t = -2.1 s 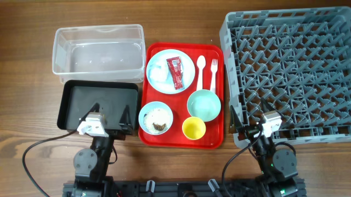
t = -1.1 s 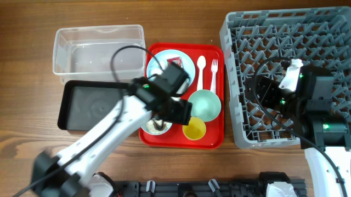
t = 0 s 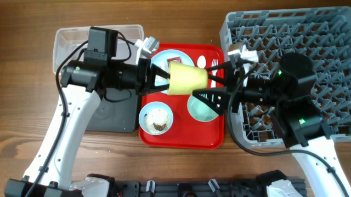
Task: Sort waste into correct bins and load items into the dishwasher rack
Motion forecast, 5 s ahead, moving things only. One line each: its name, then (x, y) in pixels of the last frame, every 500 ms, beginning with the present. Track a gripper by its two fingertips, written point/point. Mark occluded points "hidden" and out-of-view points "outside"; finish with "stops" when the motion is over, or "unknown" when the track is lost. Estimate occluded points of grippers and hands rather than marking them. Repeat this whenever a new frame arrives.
yellow cup: (187, 79) (214, 74) (262, 108) (250, 108) stops
light blue bowl: (156, 118) (156, 118) (156, 118) (156, 118) (156, 118) (155, 117) (158, 118) (148, 112) (122, 96) (120, 95) (131, 102)
rice with brown food scrap: (157, 120) (157, 120) (157, 120) (157, 120) (157, 120) (156, 120) (160, 121) (147, 115) (117, 99) (111, 104) (107, 108)
robot's left gripper: (179, 83)/(179, 83) (177, 85)/(187, 79) (173, 82)/(186, 77) (166, 87)/(183, 80) (160, 114)/(174, 115) (169, 118)/(170, 118) (180, 120)/(181, 120) (180, 113)/(180, 113) (127, 89)/(127, 89) (108, 84)/(108, 84) (134, 96)/(134, 96)
robot's right gripper: (194, 93)/(201, 72) (217, 85)/(224, 74) (257, 107)/(273, 113) (246, 97)/(254, 98) (224, 75)/(239, 77) (223, 77)/(239, 79) stops

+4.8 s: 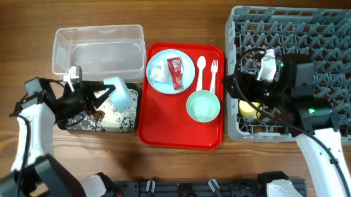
light blue bowl: (119, 94) (155, 115) (164, 119) stops
red wrapper: (175, 73) (175, 73) (175, 73) (175, 73) (175, 73) hidden (112, 50) (109, 50) (106, 54) (104, 57) (104, 57)
crumpled white napkin: (159, 72) (159, 72) hidden hidden (121, 55) stops
robot's left gripper: (114, 88)/(114, 88) (176, 117)/(177, 117) (155, 73)/(173, 72) (129, 44)/(133, 43) (168, 74)/(182, 72) (164, 58)/(164, 58) (110, 58)/(138, 52) (104, 69)/(137, 66) (77, 88)/(109, 84) (93, 106)/(119, 103) (93, 106)/(119, 103)
robot's right gripper: (223, 80)/(239, 82) (223, 79)/(240, 81) (223, 80)/(240, 82) (223, 81)/(240, 84) (223, 82)/(240, 85) (223, 83)/(240, 85) (223, 83)/(242, 87) (221, 83)/(244, 87) (221, 83)/(244, 87) (221, 83)/(244, 87) (212, 78)/(234, 78)

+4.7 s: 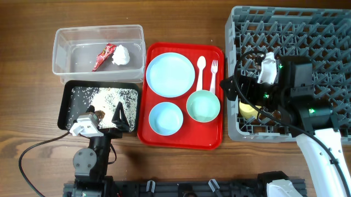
light blue bowl: (166, 119) (166, 119) (166, 119) (166, 111) (285, 68) (301, 62) (282, 79) (279, 79) stops
green bowl: (203, 106) (203, 106) (203, 106) (203, 106) (203, 106) (203, 106) (203, 106) (203, 106) (227, 79) hidden (346, 76)
white plastic spoon: (200, 74) (200, 74) (200, 74) (200, 74) (200, 74) (200, 74) (200, 74) (200, 74) (201, 69) (201, 66) (201, 66)
robot's right gripper: (221, 83)/(244, 87) (177, 121)/(200, 109) (174, 108)/(179, 104) (175, 108)/(175, 108) (302, 63)/(302, 63) (318, 67)/(319, 67) (256, 70)/(274, 62) (203, 93)/(218, 88) (215, 90)/(215, 90) outside outside

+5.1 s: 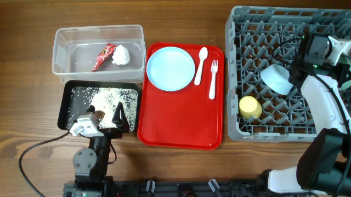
green bowl: (346, 76) (325, 75) (310, 78) (306, 79) (306, 79) (306, 79) hidden hidden (306, 79) stops
light blue plate: (171, 69) (171, 69) (171, 69) (171, 69) (170, 75) (197, 65) (268, 26) (287, 22) (258, 31) (251, 34) (252, 33)
robot's right gripper: outside (333, 72)/(335, 72) (236, 52)/(253, 48) (178, 77)/(193, 81) (184, 89)/(188, 90) (196, 69)/(197, 69) (323, 28)/(323, 28) (310, 16)/(310, 16) (197, 53)/(212, 43) (218, 36)/(218, 36) (223, 39)/(223, 39)

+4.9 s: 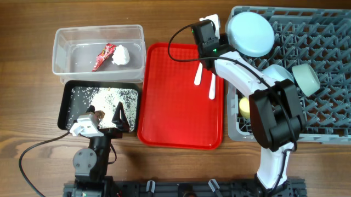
light blue plate: (251, 34) (258, 30) (258, 30) (258, 29) (262, 28) (271, 27) (278, 29) (281, 30) stops
white plastic spoon: (201, 66) (201, 66) (201, 66) (201, 66) (201, 66) (201, 66) (201, 66) (200, 66) (205, 62) (237, 64) hidden
robot's right gripper: (220, 39)/(220, 39) (242, 29)/(243, 29) (243, 28)/(243, 28) (254, 34)/(254, 34) (233, 27)/(233, 27) (277, 24)/(277, 24) (199, 67)/(217, 64) (193, 66)/(203, 66) (202, 71)/(204, 71) (249, 43)/(249, 44) (211, 58)/(222, 57)

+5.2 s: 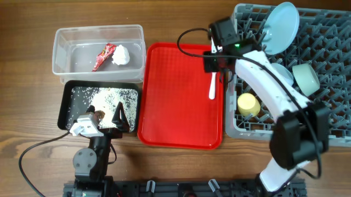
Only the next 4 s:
white plastic fork: (213, 79) (213, 71) hidden hidden (238, 54) stops
robot's right gripper: (206, 65)/(218, 64) (209, 80)/(210, 80) (238, 51)/(253, 52) (240, 83)/(274, 74) (256, 101)/(288, 101) (248, 100)/(277, 99) stops

